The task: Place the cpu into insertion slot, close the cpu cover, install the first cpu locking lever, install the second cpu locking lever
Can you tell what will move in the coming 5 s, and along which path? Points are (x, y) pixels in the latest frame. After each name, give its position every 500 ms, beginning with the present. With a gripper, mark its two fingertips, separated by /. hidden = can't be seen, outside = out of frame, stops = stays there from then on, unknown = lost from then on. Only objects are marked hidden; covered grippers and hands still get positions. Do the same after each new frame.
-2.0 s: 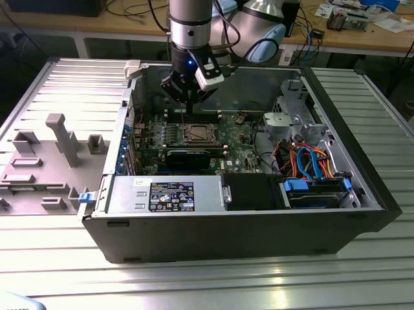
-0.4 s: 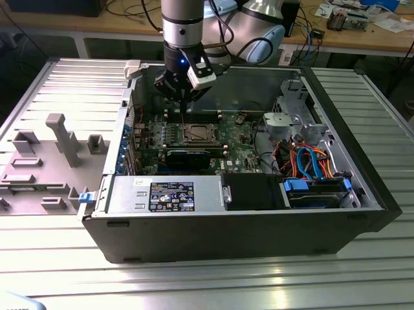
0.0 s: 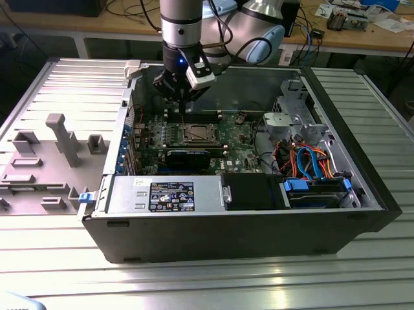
metal cpu locking lever: (182, 116) (182, 116) (182, 116) (182, 116) (182, 116) (186, 116) (189, 117) (193, 117) stops

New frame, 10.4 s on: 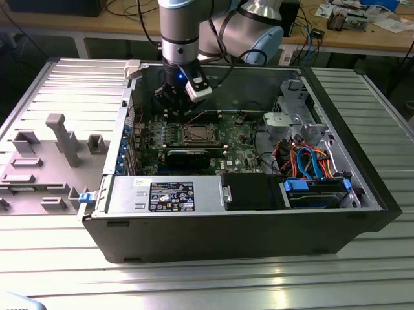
gripper: (181, 122)/(181, 122) (182, 123)/(181, 123) (183, 124)/(183, 124) (184, 123)/(184, 123) (189, 123)/(189, 123) (193, 123)/(193, 123) (196, 124)/(196, 124) (198, 124)/(197, 124) (200, 124)/(199, 124) stops

